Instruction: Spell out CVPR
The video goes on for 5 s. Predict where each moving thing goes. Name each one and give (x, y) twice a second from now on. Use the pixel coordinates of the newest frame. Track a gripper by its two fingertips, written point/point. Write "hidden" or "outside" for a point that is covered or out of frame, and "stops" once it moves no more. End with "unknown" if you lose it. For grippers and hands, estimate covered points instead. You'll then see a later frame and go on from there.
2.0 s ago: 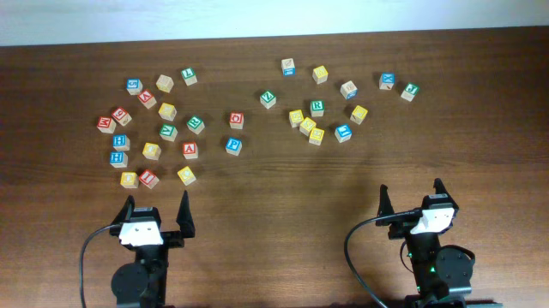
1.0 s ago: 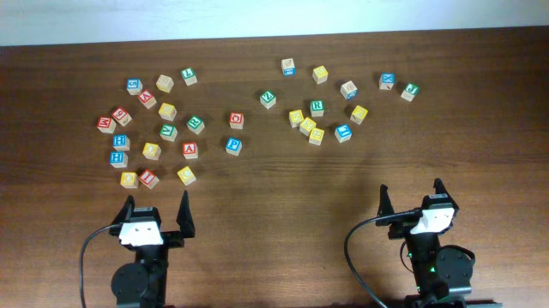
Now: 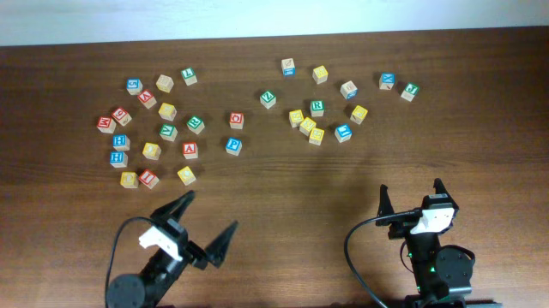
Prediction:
robot's left gripper: (193, 192)/(230, 218) (160, 180)/(210, 222) (179, 185)/(224, 180) (165, 199)/(210, 182) (164, 194)/(198, 169) (173, 187)/(192, 171) (175, 183)/(190, 170) (179, 179)/(189, 172) (180, 160)/(187, 155) (256, 203)/(263, 203) (256, 200)/(264, 200)

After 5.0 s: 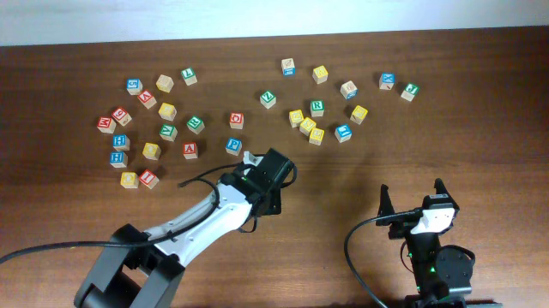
robot's left gripper: (256, 200)/(264, 200) (259, 202)/(267, 201) (263, 200)/(270, 200) (250, 200)/(258, 199) (243, 186)/(269, 184) (158, 167)/(197, 146) (153, 169)/(189, 147) (158, 119)/(181, 97) (161, 136)/(181, 117) (164, 140)/(178, 126) (165, 132)/(172, 125)

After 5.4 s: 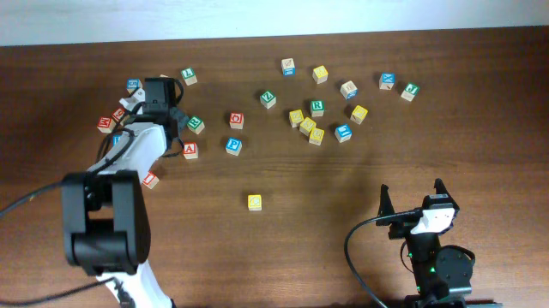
robot's left gripper: (164, 128)/(169, 122) (236, 131)/(242, 126) (283, 189)/(292, 188) (277, 197)/(287, 196) (267, 201)/(278, 199) (269, 196)/(279, 195) (262, 184)/(282, 180) (125, 184)/(164, 154) (124, 189)/(162, 158) stops
robot's right gripper: (384, 187)/(429, 183) (384, 187)/(429, 183) (384, 187)/(429, 183) (384, 187)/(429, 183) (384, 187)/(429, 183) (384, 187)/(429, 183) (384, 187)/(429, 183) (384, 187)/(429, 183) (384, 187)/(429, 183) (335, 248)/(361, 201) (371, 180)/(419, 140)

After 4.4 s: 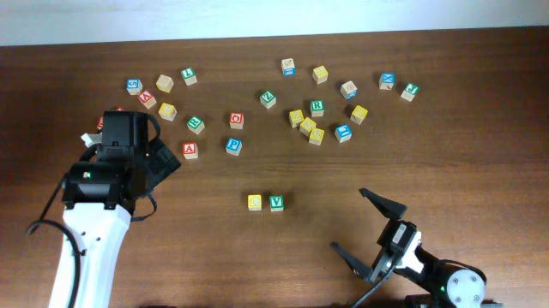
robot's right gripper: (334, 242)/(360, 198) (373, 217)/(422, 174) (351, 89)/(385, 69) (314, 106)/(353, 104) (306, 111)/(346, 114) (305, 117)/(336, 124) (236, 127)/(268, 132) (226, 143)/(249, 149) (236, 149)/(259, 152) (239, 151)/(253, 153) (254, 149)/(264, 149)

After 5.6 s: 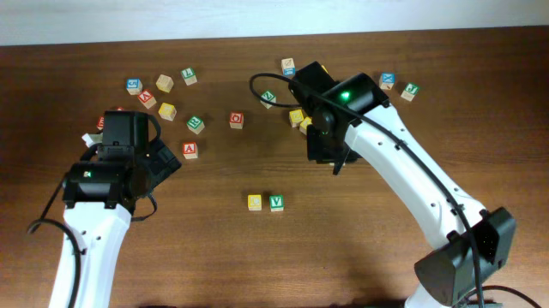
blue P block: hidden (336, 194) (318, 191) hidden hidden hidden (299, 199) stops
robot's right gripper: (330, 157)/(341, 156) (330, 191)/(340, 191) (313, 192)/(321, 192) (298, 197)/(306, 196) (290, 202)/(299, 201) (290, 201)/(307, 199) (307, 133)/(347, 134) (340, 101)/(380, 111) (301, 81)/(337, 82) (305, 105)/(329, 103) (314, 107)/(321, 107)

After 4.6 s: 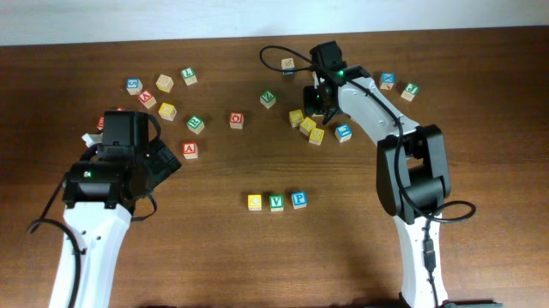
green R block: (317, 108) (322, 110) (345, 164) (326, 192) (320, 197) stops
robot's left gripper: (125, 190)/(163, 160) (125, 190)/(163, 159) (125, 190)/(163, 160) (125, 190)/(163, 160) (125, 190)/(163, 160) (125, 190)/(163, 160) (125, 190)/(163, 160) (125, 190)/(163, 160) (125, 185)/(163, 154) (171, 205)/(213, 187) (200, 212)/(200, 212)
robot's right gripper: (308, 106)/(325, 105) (317, 107)/(323, 106) (340, 159)/(345, 158) (315, 196)/(320, 195) (315, 194)/(322, 193) (314, 194)/(322, 193) (300, 178)/(330, 172) (368, 173)/(412, 180) (363, 170)/(406, 176) (362, 167)/(404, 171) (371, 188)/(371, 188)

